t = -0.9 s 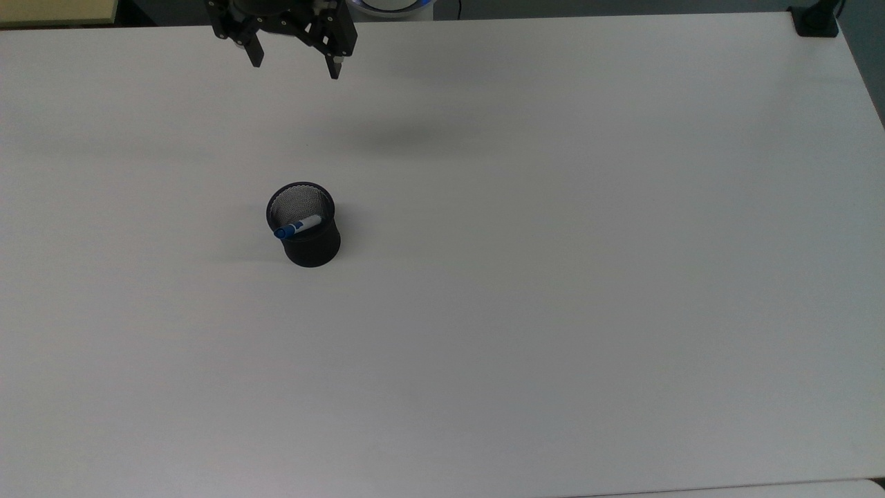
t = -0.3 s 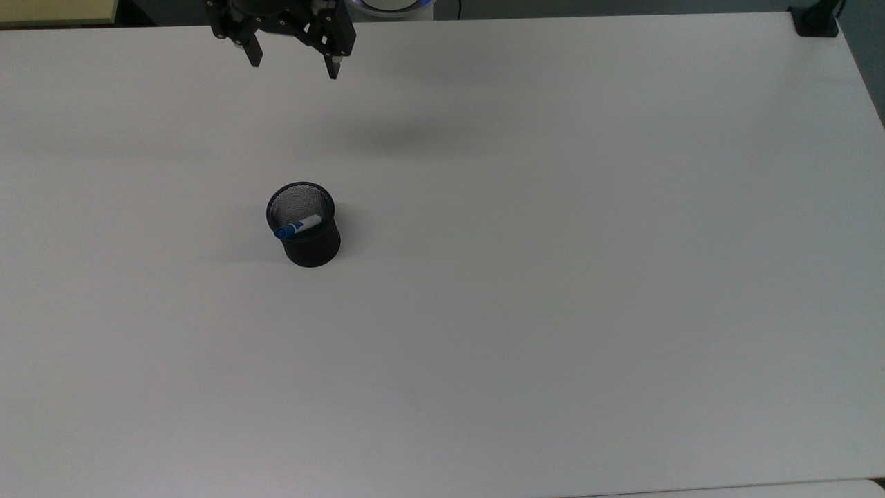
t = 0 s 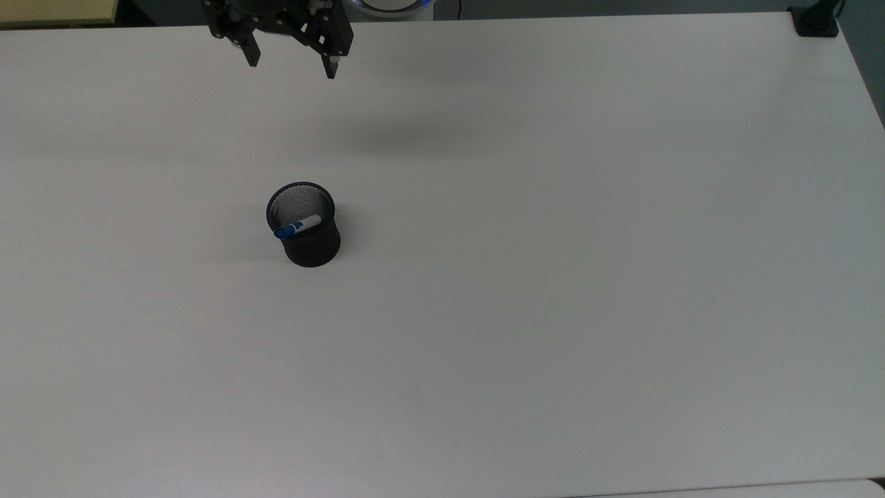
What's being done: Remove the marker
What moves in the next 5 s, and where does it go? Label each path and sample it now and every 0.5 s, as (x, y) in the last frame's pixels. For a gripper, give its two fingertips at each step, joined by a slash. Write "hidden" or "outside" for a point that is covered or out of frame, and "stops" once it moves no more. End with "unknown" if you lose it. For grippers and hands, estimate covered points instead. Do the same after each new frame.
blue and white marker: (300, 225) (300, 225) (300, 225) (300, 225) (300, 225) (300, 225) (299, 225) (297, 224) (296, 224) (290, 222) (276, 213)
gripper: (259, 62)/(329, 72) (256, 62)/(326, 72) (252, 87)/(322, 98) (224, 149)/(291, 164) (235, 191)/(291, 204) (246, 214)/(292, 227) (254, 222)/(294, 233) (261, 226)/(287, 233) (267, 229)/(284, 234) (268, 230)/(281, 234) (252, 224)/(266, 227)

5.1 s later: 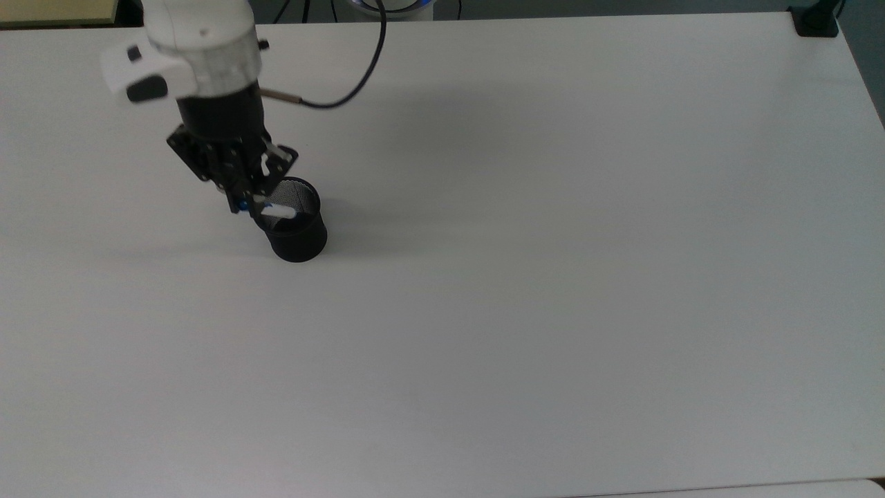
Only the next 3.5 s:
blue and white marker: (271, 210) (295, 158) (405, 148) (442, 161) (447, 172) (444, 183) stops
gripper: (242, 210)/(256, 214) (262, 151)/(277, 154) (399, 164)/(412, 164) (442, 193)/(454, 193) (439, 200)/(460, 200) (427, 204)/(467, 205) (353, 157)/(422, 163) (261, 112)/(332, 125)

